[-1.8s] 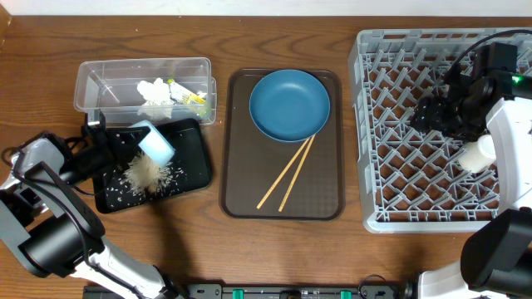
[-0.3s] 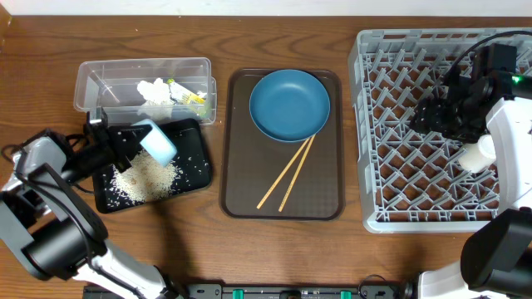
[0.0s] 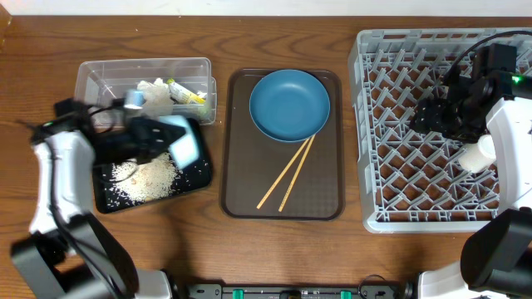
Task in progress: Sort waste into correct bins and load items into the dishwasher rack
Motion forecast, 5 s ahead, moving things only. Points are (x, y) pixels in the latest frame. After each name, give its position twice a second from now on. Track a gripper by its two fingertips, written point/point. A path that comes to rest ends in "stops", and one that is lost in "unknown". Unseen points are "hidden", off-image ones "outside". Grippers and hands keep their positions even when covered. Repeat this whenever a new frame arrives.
small light blue bowl: (179, 141) (244, 155) (254, 168) (259, 169) stops
dark blue plate: (289, 105) (289, 105) (289, 105) (289, 105) (289, 105) (289, 105) (290, 104) (293, 95) (390, 36) (504, 39) hidden
robot's left gripper: (188, 132)/(188, 131) (265, 158)/(266, 158) (279, 175)/(281, 176) (273, 172)/(288, 177) (192, 147)/(218, 145) (152, 156)/(181, 148) stops
robot's right gripper: (411, 125)/(443, 133) (411, 125)/(444, 133) (411, 125)/(444, 133) (407, 122)/(442, 130) (362, 81)/(395, 79) (315, 92)/(345, 88) (323, 108)/(329, 108) (327, 95)/(327, 95) (449, 9)/(449, 9) outside outside

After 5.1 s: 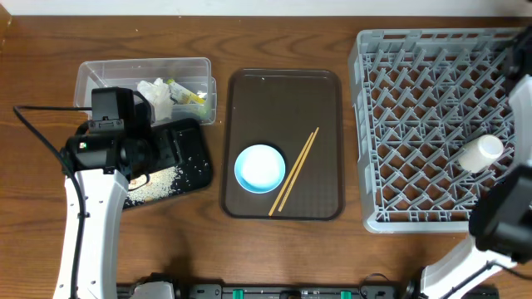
robot's right gripper: outside outside outside (530, 40)/outside (502, 26)/outside (446, 39)/(497, 25) (326, 88)/(362, 75) (289, 139)/(317, 130) (280, 159)/(292, 155) (284, 161)/(291, 160) (289, 162)/(289, 162)

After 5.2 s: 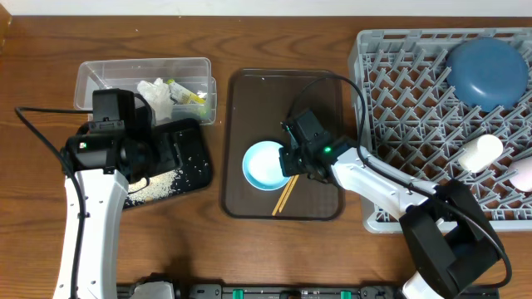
small light blue bowl: (267, 165) (338, 90) (445, 43) (472, 64) (448, 72) (426, 84) (421, 82) stops
robot's right gripper: (287, 158)/(287, 158) (371, 54)/(371, 54) (499, 34)/(499, 34) (483, 61)/(483, 61) (458, 62)/(459, 62) (412, 83)/(431, 78) (370, 85)/(401, 78) (300, 151)/(321, 149) (300, 175)/(320, 177) (296, 175)/(316, 178) (297, 174)/(316, 177)

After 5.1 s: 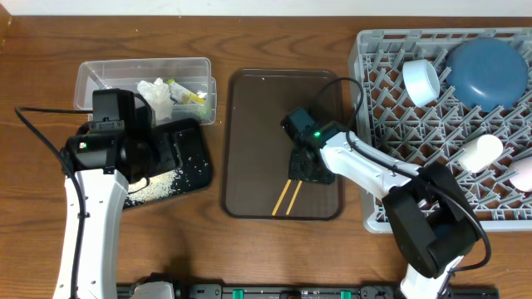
wooden chopstick: (293, 174) (293, 174) (293, 174) (293, 174) (293, 174) (293, 174) (293, 174) (293, 174) (295, 173) (304, 163) (333, 123)
wooden chopstick: (304, 172) (312, 168) (323, 151) (336, 136) (357, 139) (373, 145) (374, 151) stops
robot's right gripper: (297, 174)/(316, 177) (312, 175)/(315, 175) (322, 162)/(322, 162) (352, 120)/(352, 120) (387, 130)/(387, 130) (373, 141)/(381, 141) (373, 109)/(385, 108) (301, 138)/(315, 136) (288, 175)/(301, 175) (301, 170)/(301, 170) (331, 126)/(331, 126)

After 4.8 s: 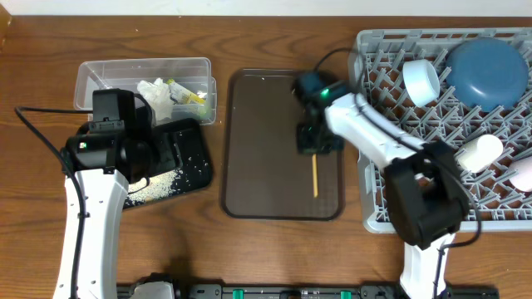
wooden chopstick: (313, 148) (359, 115) (381, 131) (374, 146) (375, 151) stops
robot's left gripper: (153, 162)/(182, 154) (153, 162)/(182, 154) (153, 162)/(182, 154) (153, 162)/(182, 154) (166, 134)/(195, 129) (183, 169)/(213, 170) (165, 183)/(204, 187) (155, 188)/(201, 194) stops
robot's right gripper: (314, 151)/(314, 151) (376, 108)/(376, 108) (381, 137)/(381, 137) (373, 138)/(384, 138) (372, 103)/(398, 103) (394, 112)/(433, 119) (391, 149)/(435, 151) (392, 187)/(436, 190) (391, 196)/(435, 200) (392, 188)/(440, 186) (385, 173)/(433, 167)

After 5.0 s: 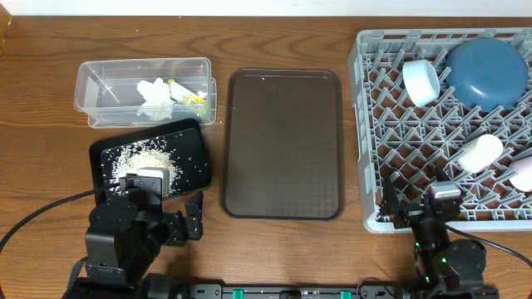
robot's left gripper: (154, 188)/(202, 194) (154, 188)/(202, 194) (154, 188)/(202, 194) (154, 188)/(202, 194) (154, 192)/(201, 197) (152, 189)/(197, 191) (147, 165)/(192, 166) (146, 170)/(191, 170) stops

